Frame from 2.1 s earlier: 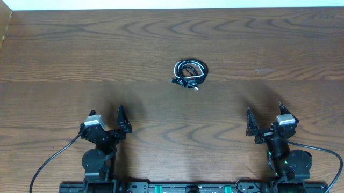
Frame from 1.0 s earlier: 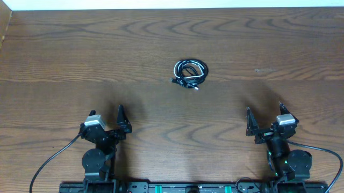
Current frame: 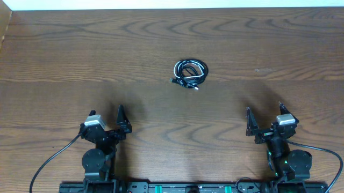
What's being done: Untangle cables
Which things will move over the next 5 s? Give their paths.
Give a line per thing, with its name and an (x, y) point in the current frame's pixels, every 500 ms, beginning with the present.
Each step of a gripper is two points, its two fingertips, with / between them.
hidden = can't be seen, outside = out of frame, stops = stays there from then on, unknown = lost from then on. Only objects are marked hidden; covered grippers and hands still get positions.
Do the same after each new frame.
robot's left gripper: (95, 112)/(121, 107) (95, 112)/(121, 107) (95, 112)/(121, 107) (95, 112)/(121, 107) (95, 112)/(121, 107) (95, 112)/(121, 107) (94, 108)/(120, 103) (91, 95)/(118, 89) (93, 81)/(122, 77) (107, 64)/(137, 63) (125, 57)/(155, 59)
robot's right gripper: (249, 110)/(278, 105) (249, 110)/(278, 105) (249, 110)/(278, 105) (249, 110)/(278, 105) (249, 110)/(278, 105) (249, 110)/(278, 105) (249, 110)/(278, 105) (251, 109)/(282, 103) (252, 95)/(283, 88) (242, 76)/(270, 64) (238, 63)/(264, 55)

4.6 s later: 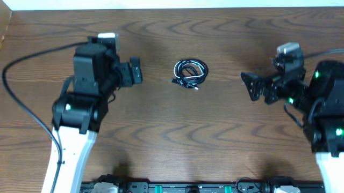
white cable: (189, 71) (189, 71) (189, 71) (189, 71) (189, 71) (189, 71) (189, 71) (187, 73) (185, 75) (183, 77) (182, 78)
robot's left gripper: (109, 60)/(140, 59) (129, 58)/(159, 60) (154, 60)/(172, 58) (175, 75)/(186, 73) (180, 76)/(185, 75) (179, 75)/(184, 74) (177, 74)/(182, 73) (180, 75)/(181, 75) (183, 55)/(184, 55) (187, 51)/(188, 51) (184, 41)/(185, 41)
robot's right gripper: (241, 72)/(269, 61) (237, 64)/(262, 56) (235, 65)/(257, 59) (234, 66)/(255, 61) (235, 68)/(256, 63) (236, 69)/(257, 65) (236, 70)/(257, 66) (236, 72)/(257, 68) (236, 70)/(256, 65) (225, 69)/(245, 62) (211, 64)/(226, 61)

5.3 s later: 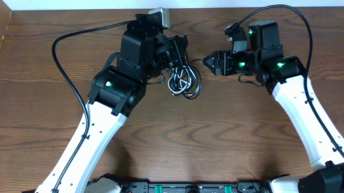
black cable: (188, 79) (188, 78) (188, 76) (189, 76) (196, 86) (202, 95) (207, 100) stops
white cable: (182, 79) (181, 78) (181, 77) (182, 78) (191, 85) (199, 92) (204, 96) stops
robot's left gripper: (185, 41)/(186, 41) (169, 37)/(171, 36) (168, 37)/(169, 36) (170, 39)/(171, 38) (167, 53)/(170, 52) (179, 74)/(182, 74) (195, 74)/(199, 75) (211, 86)/(221, 90) (217, 92)/(227, 98) (215, 91)/(223, 97) (213, 90)/(221, 96)
robot's right gripper: (203, 61)/(217, 60) (192, 71)/(206, 62) (180, 78)/(189, 62) (182, 58)/(183, 57) (190, 60)/(190, 60) (214, 75)/(214, 75) (234, 88)/(234, 88) (243, 101)/(243, 101) stops

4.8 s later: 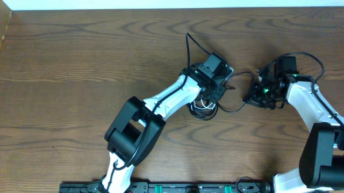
black cable: (210, 100) (210, 101) (208, 91) (203, 87) (200, 84) (201, 75) (171, 84) (151, 92) (152, 90) stops
white cable: (204, 97) (203, 99) (206, 87) (199, 85) (194, 84) (194, 75) (165, 81) (145, 87) stops
robot's left gripper: (214, 90)/(222, 96) (218, 97)/(219, 98) (202, 67)/(202, 67) (165, 55)/(166, 55) (142, 64)/(143, 64) (125, 71)/(126, 71) (107, 71)/(108, 71) (132, 72)/(133, 72) (140, 72)/(165, 73) (120, 78)/(139, 73) (131, 89)/(142, 86)
robot's right gripper: (244, 100)/(244, 100) (244, 99)/(244, 99) (244, 99)/(244, 99) (244, 97)/(244, 97) (248, 54)/(248, 54) (256, 42)/(256, 42) (276, 62)/(276, 62) (245, 60)/(252, 62) (237, 60)/(251, 63) (238, 62)/(254, 66) (238, 63)/(255, 67)

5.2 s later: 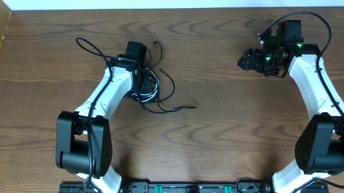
black cable: (152, 88) (152, 89) (162, 87) (174, 85) (166, 90) (168, 87) (173, 87) (189, 80) (196, 83) (200, 85) (200, 85)
white cable: (145, 87) (145, 87) (157, 77) (170, 67) (160, 75) (162, 75) (168, 66) (169, 54) (182, 65) (198, 78) (198, 79)
robot's left gripper: (135, 91)/(141, 89) (144, 78)/(145, 78) (159, 53)/(160, 53) (159, 26)/(160, 25) (157, 27)/(158, 27) (157, 28)/(158, 27) (153, 29)/(154, 28) (127, 15)/(128, 14) (94, 5)/(95, 5) (120, 43)/(121, 42) (122, 49)/(123, 49)
robot's right gripper: (238, 63)/(255, 67) (231, 65)/(248, 68) (193, 65)/(206, 64) (177, 72)/(188, 68) (173, 67)/(181, 64) (159, 77)/(166, 73) (182, 74)/(182, 74) (201, 73)/(201, 73) (213, 80)/(220, 81) (209, 75)/(223, 76) (195, 76)/(208, 75)

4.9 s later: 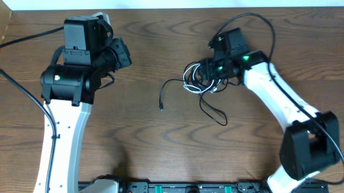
black cable: (200, 85) (200, 85) (200, 85) (204, 85) (213, 91) (218, 101) (220, 98) (221, 97) stops
white cable: (198, 79) (198, 79) (198, 79) (203, 73) (221, 57) (235, 50) (243, 45) (241, 50) (232, 63) (237, 65) (242, 67)
robot's left gripper: (123, 50)/(124, 49) (120, 50)/(121, 49) (119, 50)/(121, 50) (120, 51)/(121, 51) (120, 51)/(121, 51) (123, 52)/(124, 51) (133, 56)/(134, 56) (134, 56)/(135, 55) (141, 58)/(142, 57) (178, 80)/(191, 80) (191, 94)/(207, 95)
robot's right gripper: (198, 72)/(212, 71) (187, 89)/(200, 82) (187, 92)/(193, 87) (190, 67)/(190, 67) (236, 8)/(236, 8) outside outside outside (225, 29)/(225, 29) (252, 30)/(252, 30) (253, 33)/(253, 33)

